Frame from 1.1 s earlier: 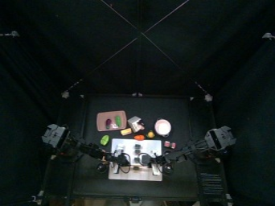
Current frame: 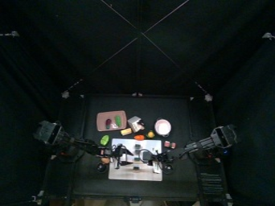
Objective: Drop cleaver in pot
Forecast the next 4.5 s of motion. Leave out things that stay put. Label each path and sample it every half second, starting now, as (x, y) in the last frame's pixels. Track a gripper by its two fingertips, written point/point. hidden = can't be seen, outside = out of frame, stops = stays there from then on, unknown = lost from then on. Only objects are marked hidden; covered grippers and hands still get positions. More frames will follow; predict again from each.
wooden toy cleaver: (140, 163) (143, 153) (152, 142) (161, 131) (164, 128) stops
robot's left gripper: (134, 157)/(132, 167) (129, 147)/(128, 157) (122, 144)/(120, 154) (117, 143)/(116, 153) stops
robot's right gripper: (147, 164)/(147, 163) (152, 158)/(152, 157) (158, 150)/(159, 149) (168, 138)/(170, 137) (170, 134)/(171, 133) (169, 134)/(170, 134) (167, 134)/(170, 133) (165, 134)/(171, 133) (164, 136)/(171, 134) (159, 140)/(163, 135)

